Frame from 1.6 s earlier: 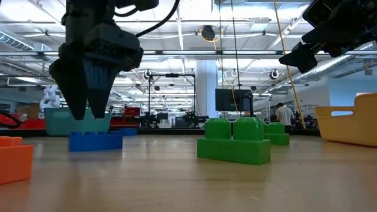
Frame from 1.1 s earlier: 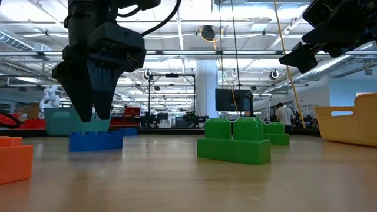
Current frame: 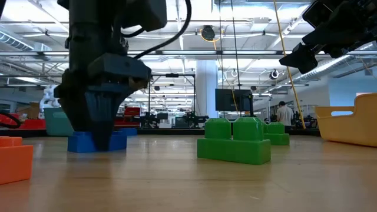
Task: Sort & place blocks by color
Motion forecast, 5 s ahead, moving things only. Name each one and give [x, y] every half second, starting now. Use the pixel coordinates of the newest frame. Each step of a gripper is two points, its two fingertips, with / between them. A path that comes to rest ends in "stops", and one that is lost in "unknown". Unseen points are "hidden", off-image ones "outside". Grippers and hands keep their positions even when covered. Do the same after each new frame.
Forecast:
blue block: [97, 142] [98, 141] [98, 141] [115, 133] [123, 106] [106, 90] hidden hidden hidden hidden hidden
robot's left gripper: [86, 148]/[100, 149] [93, 150]/[100, 151] [95, 150]/[104, 150] [103, 145]/[111, 146] [132, 108]/[141, 106] [94, 91]/[103, 92] [88, 91]/[98, 93] [123, 89]/[132, 87] [162, 68]/[171, 61] [209, 54]/[220, 46] [216, 61]/[225, 54]
robot's right gripper: [303, 41]/[282, 62] [303, 41]/[282, 62] [302, 51]/[282, 69] [301, 48]/[281, 66] [301, 48]/[281, 66] [301, 49]/[280, 66] [300, 50]/[280, 66] [300, 49]/[280, 66] [300, 62]/[283, 80] [269, 66]/[261, 79] [264, 92]/[262, 98]

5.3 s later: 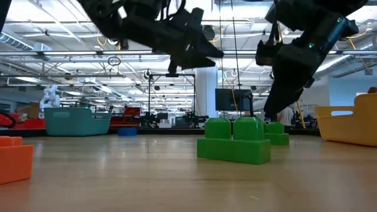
green block: [273, 135] [273, 135] [282, 121] [307, 94] [348, 97] hidden hidden hidden hidden hidden hidden
robot's left gripper: [216, 64]/[223, 56] [212, 62]/[218, 54] [214, 68]/[220, 60] [214, 76]/[219, 67] [212, 76]/[217, 66] stops
robot's right gripper: [265, 112]/[267, 118] [264, 138]/[268, 139] [271, 139]/[271, 137] [311, 95]/[314, 96] [348, 99]/[355, 100] [333, 98]/[342, 101] [297, 96]/[302, 106] [349, 125]/[352, 131] [281, 87]/[284, 94] [251, 89]/[258, 88] [260, 117]/[267, 113]

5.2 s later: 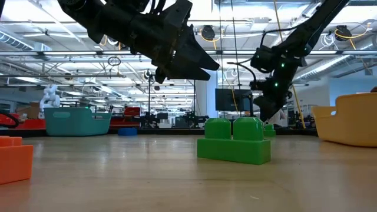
green block: [266, 131] [266, 131] [266, 131] [262, 102] [301, 86] [337, 93] hidden hidden hidden hidden hidden
robot's left gripper: [210, 77]/[217, 68] [210, 77]/[216, 68] [210, 77]/[216, 68] [209, 79]/[215, 70] [208, 80]/[215, 71] [209, 79]/[215, 70] [209, 79]/[215, 71] [209, 79]/[215, 70] [213, 66]/[219, 56] [221, 47]/[225, 35] [219, 53]/[223, 42]
robot's right gripper: [261, 123]/[267, 119] [263, 129]/[269, 126] [267, 131]/[270, 130] [265, 100]/[268, 101] [308, 80]/[309, 83] [360, 87]/[361, 89] [354, 87]/[357, 92] [280, 55]/[279, 63] [245, 64]/[244, 68] [237, 84]/[238, 84] [247, 112]/[243, 109]

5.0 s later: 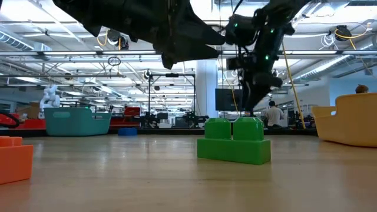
orange block: hidden hidden [257, 134] [265, 135] [265, 135] [265, 135] [266, 135] [260, 123] [234, 68] [224, 41] [224, 39]
robot's left gripper: [219, 53]/[223, 42] [218, 56]/[222, 44] [217, 57]/[222, 45] [217, 59]/[221, 47] [215, 61]/[221, 49] [215, 61]/[221, 49] [217, 57]/[222, 45] [217, 57]/[222, 45] [212, 52]/[220, 45] [211, 50]/[219, 44] [208, 56]/[221, 46]
robot's right gripper: [247, 112]/[243, 109] [250, 127]/[246, 123] [259, 133]/[257, 131] [256, 108]/[257, 113] [255, 110]/[250, 110] [267, 132]/[259, 128] [271, 142]/[263, 137] [268, 139]/[263, 137] [242, 67]/[239, 69] [227, 47]/[224, 50] [227, 46]/[223, 49]

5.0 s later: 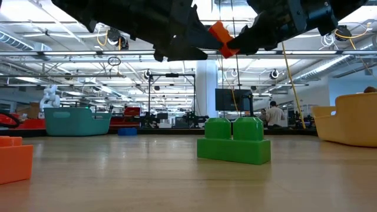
orange block: [224, 39] [216, 39] [216, 42] [216, 44] [212, 31] [191, 26] [180, 11] [175, 0] [123, 6] [46, 15] hidden
robot's left gripper: [208, 56]/[221, 46] [209, 48]/[226, 32] [212, 46]/[222, 36] [213, 48]/[219, 42] [211, 39]/[217, 33] [186, 37]/[190, 28] outside outside outside outside outside
robot's right gripper: [227, 46]/[223, 49] [217, 45]/[214, 48] [219, 52]/[215, 55] [218, 50]/[215, 54] [221, 53]/[216, 61] [229, 74]/[223, 76] [235, 93]/[231, 93] [235, 98]/[234, 99] [233, 95]/[232, 95] stops

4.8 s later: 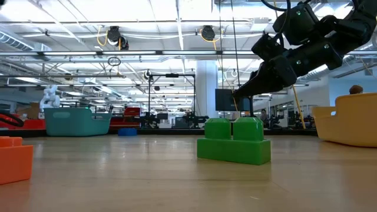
orange block: [8, 160] [8, 160] [8, 160] [8, 160] [8, 160] [8, 160] [8, 160] [8, 160] [9, 160] [13, 159] [25, 158]
robot's left gripper: outside outside outside [61, 5]/outside outside [44, 77]/[24, 57] [23, 69]/outside [48, 103]/outside [21, 134]/outside [44, 151]/outside [33, 154]/outside
robot's right gripper: [234, 95]/[232, 96] [234, 95]/[232, 96] [234, 95]/[232, 96] [233, 93]/[232, 95] [232, 87]/[230, 91] [232, 87]/[230, 91] [233, 88]/[230, 92] [233, 89]/[230, 93] stops

